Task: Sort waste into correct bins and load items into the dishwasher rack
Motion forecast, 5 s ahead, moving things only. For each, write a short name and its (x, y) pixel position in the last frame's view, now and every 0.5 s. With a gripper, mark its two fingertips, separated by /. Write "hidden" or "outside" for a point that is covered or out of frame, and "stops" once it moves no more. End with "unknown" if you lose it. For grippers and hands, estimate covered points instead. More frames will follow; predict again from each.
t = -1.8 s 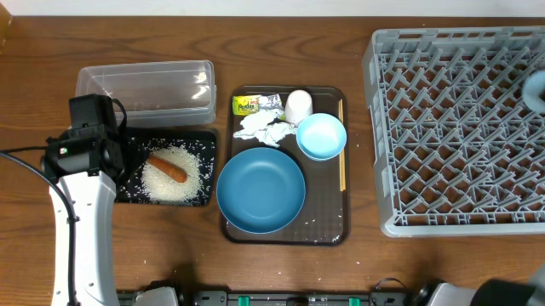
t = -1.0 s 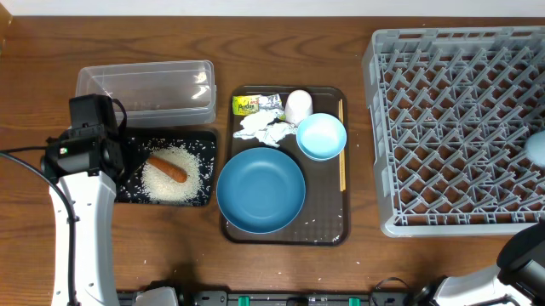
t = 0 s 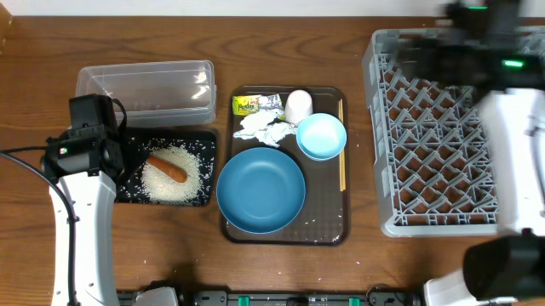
pink cup: (299, 107) (299, 107) (299, 107) (299, 107) (314, 76) (430, 97) (518, 115) (500, 120) hidden (498, 120) (498, 120)
right gripper: (399, 61)/(451, 65) (323, 90)/(368, 87) (283, 106)/(315, 101) (286, 109)/(313, 104) (307, 71)/(332, 70) (423, 85)/(447, 96) (512, 96)/(536, 118) (484, 89)/(517, 114) (403, 70)/(455, 76) (312, 119)/(347, 114) (289, 145)/(303, 139)

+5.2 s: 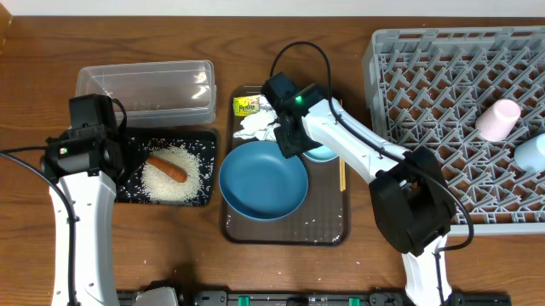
small light blue bowl: (321, 139) (321, 139) (321, 139) (321, 139) (323, 133) (339, 111) (392, 124) (445, 136) (460, 137) (457, 136) (463, 141)
right gripper: (287, 151)/(293, 145) (285, 154)/(291, 148) (290, 139)/(311, 131) (291, 142)/(308, 136) (297, 140)/(304, 137) (317, 117)/(324, 114) (383, 123)/(387, 120) (448, 130)/(451, 127) (467, 130)/(470, 127) (463, 131)/(466, 128) (470, 135)/(474, 133)

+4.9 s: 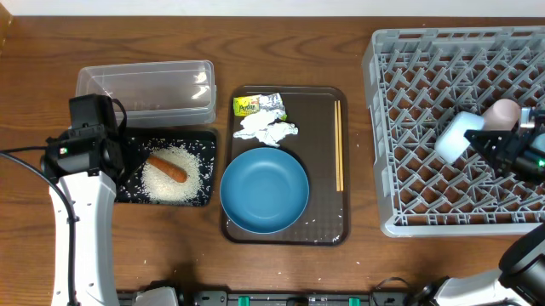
small light blue bowl: (459, 138) (477, 156) (477, 173) hidden (478, 172) stops
dark blue plate: (264, 190) (264, 190) (264, 190) (264, 190) (264, 190) (264, 190) (264, 190) (264, 190) (265, 189) (270, 182) (276, 175)
right gripper: (465, 134)/(468, 132) (492, 140)/(496, 137) (471, 164)/(467, 139) (371, 151)/(418, 154) (317, 126)/(365, 126) (296, 133)/(351, 132) (292, 135)/(345, 135) (260, 172)/(299, 166) (221, 217)/(240, 205) (228, 207)/(242, 198) (235, 196)/(244, 191)

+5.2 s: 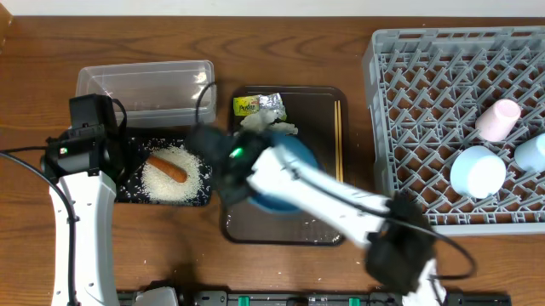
dark blue plate: (278, 173) (360, 88) (434, 31) (439, 23) (447, 32) (455, 43) (466, 60) (470, 77) (470, 88) stops
right gripper: (238, 192)/(244, 188) (337, 97)/(344, 93) (429, 29)/(433, 25) (443, 23)/(445, 19) (452, 31)/(455, 27) (462, 40)/(465, 36) (484, 37)/(487, 32) (487, 34)/(504, 45) (419, 55)/(463, 66) (345, 89)/(402, 93) (307, 113)/(367, 118)

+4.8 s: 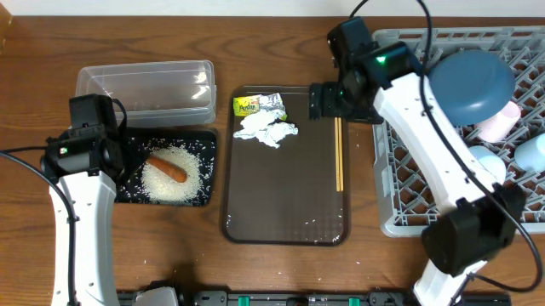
wooden chopstick: (336, 146) (336, 146) (336, 146) (336, 146) (336, 146) (336, 146) (336, 146) (336, 146) (334, 146) (331, 146) (331, 136)
right gripper: (313, 105)/(375, 110) (298, 123)/(354, 128) (297, 123)/(353, 128) (298, 120)/(355, 125) (300, 118)/(357, 123) (302, 119)/(355, 123) (309, 126)/(349, 128) (314, 132)/(351, 133) (319, 134)/(346, 135) (323, 137)/(336, 138) (327, 127)/(334, 127)

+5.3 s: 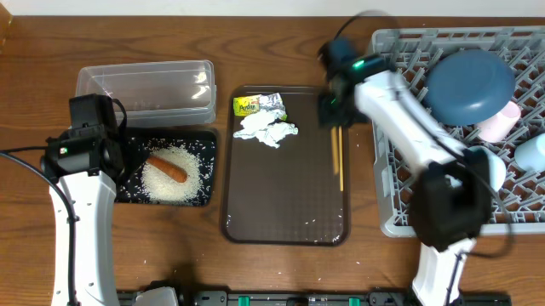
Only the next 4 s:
wooden chopstick: (333, 127) (384, 99) (400, 104) (394, 130) stops
right gripper: (329, 115)/(336, 115) (380, 93)/(387, 93) (390, 89)/(411, 90) (371, 99)/(413, 100) (309, 116)/(356, 116) (309, 126)/(352, 125) (309, 131)/(351, 129) (315, 130)/(349, 129) (325, 131)/(333, 130)

